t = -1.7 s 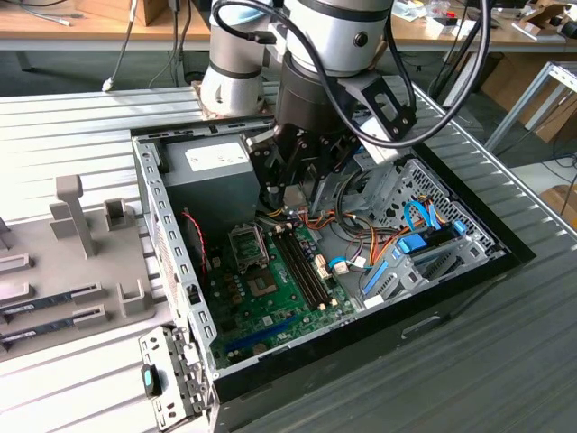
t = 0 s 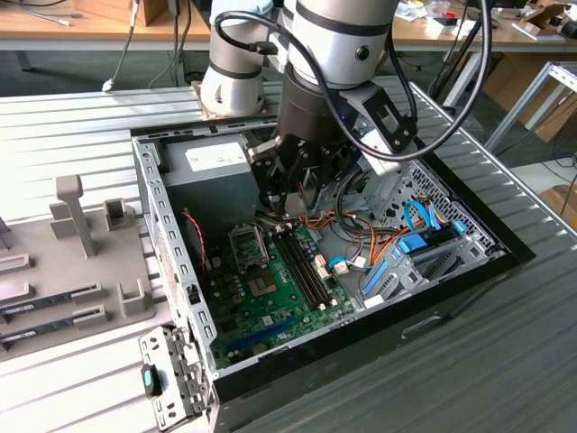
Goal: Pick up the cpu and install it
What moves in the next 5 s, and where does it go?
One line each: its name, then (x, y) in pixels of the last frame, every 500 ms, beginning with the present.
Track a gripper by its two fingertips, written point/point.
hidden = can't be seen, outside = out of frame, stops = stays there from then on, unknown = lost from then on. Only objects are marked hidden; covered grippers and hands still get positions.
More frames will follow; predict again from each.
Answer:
square silver CPU chip: (295, 205) (295, 207) (295, 210) (296, 213) (296, 215) (297, 217) (297, 219) (297, 221) (298, 223) stops
gripper: (308, 206)/(280, 212) (308, 209)/(281, 215) (309, 211)/(281, 217) (309, 213)/(281, 219) (309, 216)/(281, 222) (309, 218)/(282, 224) (309, 219)/(282, 226) (310, 222)/(282, 228) (310, 225)/(283, 231) stops

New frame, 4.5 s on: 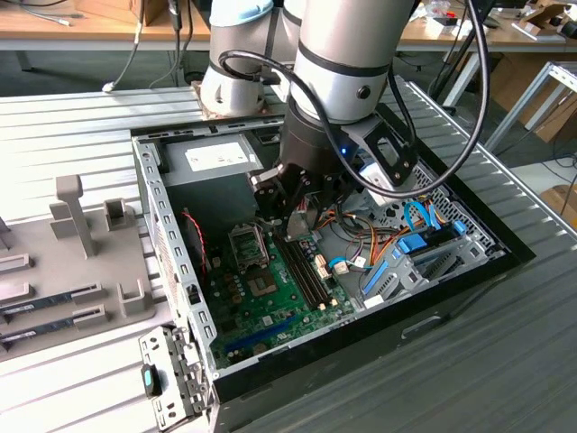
square silver CPU chip: (298, 226) (297, 227) (297, 229) (297, 231) (297, 232) (297, 234) (296, 235) (296, 236) stops
gripper: (310, 227)/(283, 233) (310, 229)/(282, 235) (309, 231)/(282, 237) (309, 232)/(282, 238) (309, 233)/(282, 240) (309, 234)/(282, 241) (308, 235)/(282, 242) stops

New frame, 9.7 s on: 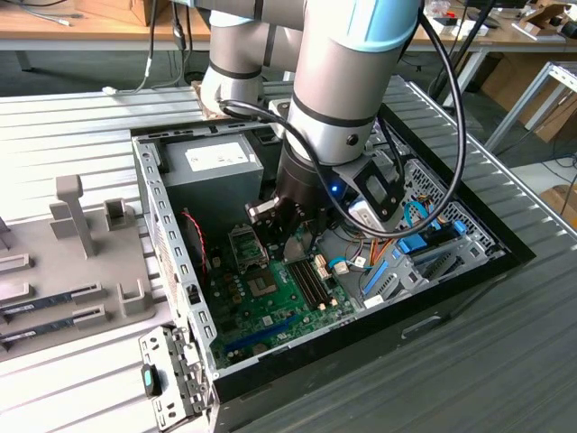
square silver CPU chip: (293, 249) (293, 250) (293, 251) (293, 252) (290, 246) (286, 241) stops
gripper: (306, 249)/(280, 256) (305, 250)/(279, 257) (306, 252)/(280, 259) (305, 251)/(279, 258) (302, 245)/(276, 252) (297, 237)/(271, 244) (296, 238)/(271, 245) stops

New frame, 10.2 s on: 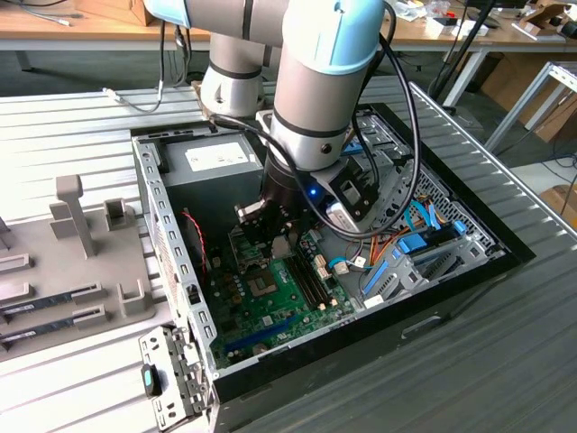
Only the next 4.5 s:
square silver CPU chip: (281, 247) (281, 249) (280, 251) (279, 252) (279, 252) (277, 251) (275, 251) (273, 254) (272, 261) (268, 266)
gripper: (292, 248)/(268, 254) (292, 248)/(268, 255) (291, 252)/(267, 258) (290, 252)/(266, 258) (290, 252)/(266, 259) (289, 251)/(265, 258) (285, 251)/(261, 257) (284, 254)/(260, 261) (283, 259)/(260, 267) (279, 264)/(255, 272)

